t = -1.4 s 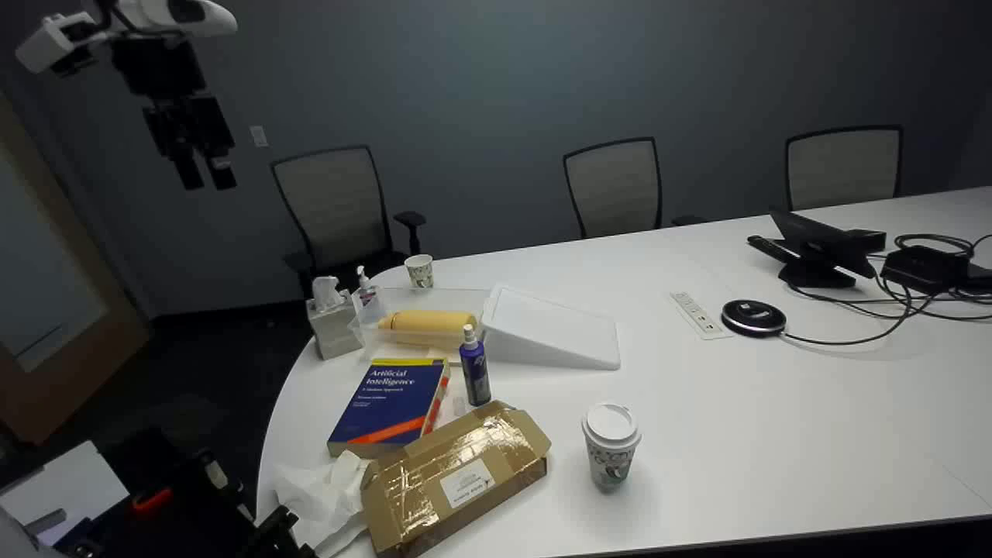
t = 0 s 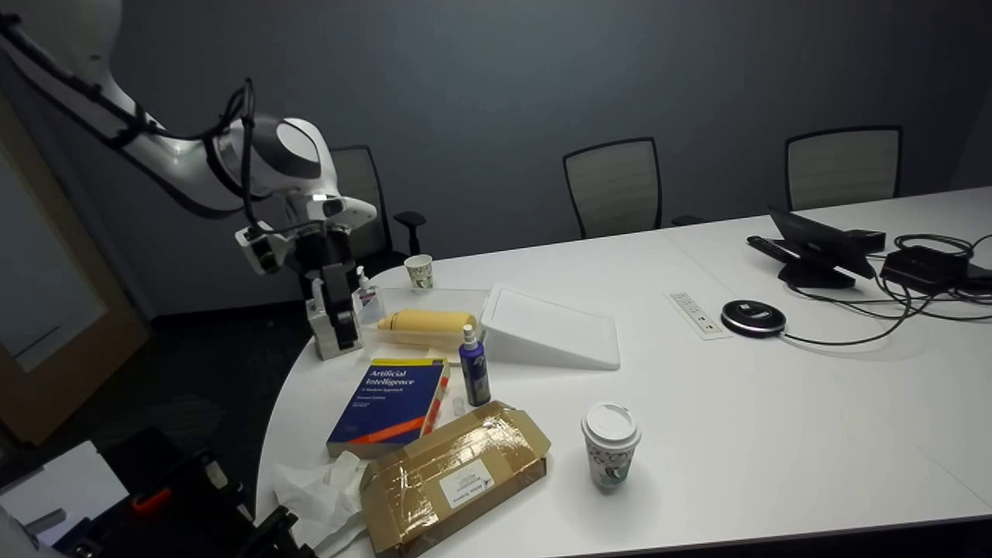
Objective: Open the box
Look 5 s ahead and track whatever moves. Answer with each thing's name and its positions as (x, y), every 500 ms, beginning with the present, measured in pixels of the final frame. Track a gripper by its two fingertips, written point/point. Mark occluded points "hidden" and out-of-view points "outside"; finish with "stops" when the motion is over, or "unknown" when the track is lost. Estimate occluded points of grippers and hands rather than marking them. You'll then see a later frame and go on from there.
brown cardboard box: (456, 479) (456, 479) (456, 479) (456, 479) (456, 479) (456, 478) (454, 475) (461, 463) (469, 455) stops
gripper: (350, 340)/(346, 346) (358, 348)/(353, 355) (399, 380)/(390, 393) (437, 394)/(425, 407) (450, 409)/(439, 423) (453, 421)/(444, 433) (451, 434)/(449, 437) (462, 415)/(461, 415) (472, 404)/(472, 404) (477, 416)/(476, 416) (482, 416)/(481, 415)

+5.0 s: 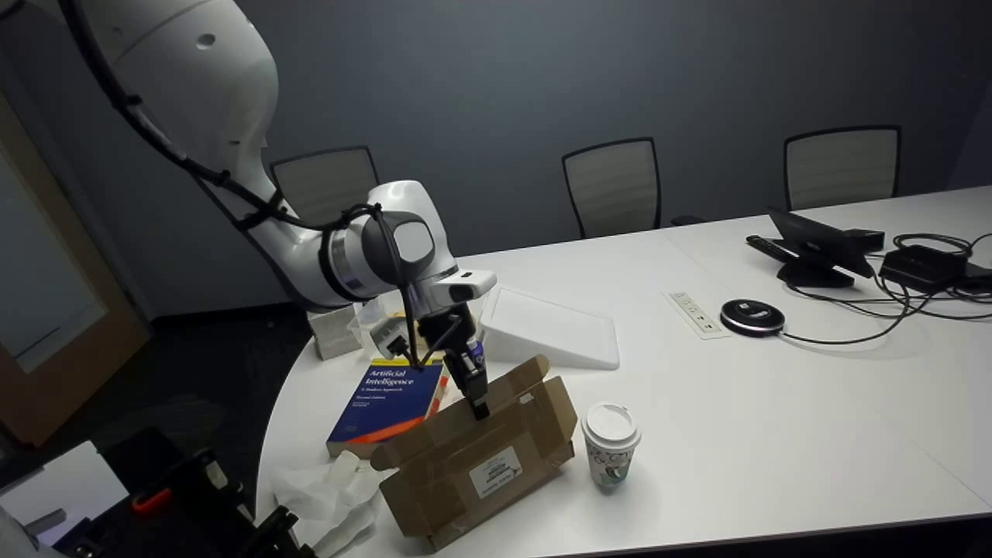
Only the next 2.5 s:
gripper: (482, 416)/(481, 415) (478, 400)/(477, 399) (484, 404)/(483, 403) (483, 405)/(478, 401) (491, 397)/(467, 378) (483, 350)/(450, 340)

